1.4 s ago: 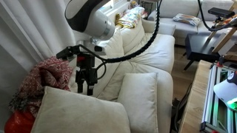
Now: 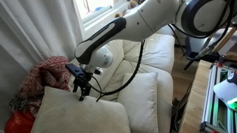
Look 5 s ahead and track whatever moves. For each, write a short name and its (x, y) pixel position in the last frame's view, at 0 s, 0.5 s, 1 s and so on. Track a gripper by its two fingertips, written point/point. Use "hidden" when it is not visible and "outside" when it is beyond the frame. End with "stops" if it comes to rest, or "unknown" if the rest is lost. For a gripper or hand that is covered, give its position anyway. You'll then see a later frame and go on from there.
large cream square pillow: (81, 120) (82, 120) (81, 118) (76, 112) (79, 101) (106, 92) (129, 92) (137, 93) (145, 91) (154, 88) (147, 93)
gripper: (82, 100)/(75, 93) (80, 104)/(76, 100) (84, 99)/(82, 98) (83, 92)/(82, 92) (93, 76)/(91, 76) (115, 56)/(113, 57) (138, 56)/(136, 57) (138, 59)/(136, 60) (146, 55)/(145, 56) (147, 59)/(146, 60) (144, 74)/(143, 74)

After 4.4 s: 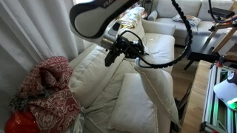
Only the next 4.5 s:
large cream square pillow: (156, 87) (147, 92) (153, 94) (152, 95) (143, 97) (130, 101) (116, 108) (121, 107) stops
gripper: (148, 56)/(147, 57) (144, 72)/(143, 73) (150, 75)/(149, 76) (147, 77)/(145, 78) (139, 83)/(132, 84) (128, 83)/(119, 82) (123, 70)/(113, 70) (121, 54)/(108, 57) (124, 39)/(107, 45) (129, 25)/(111, 33)

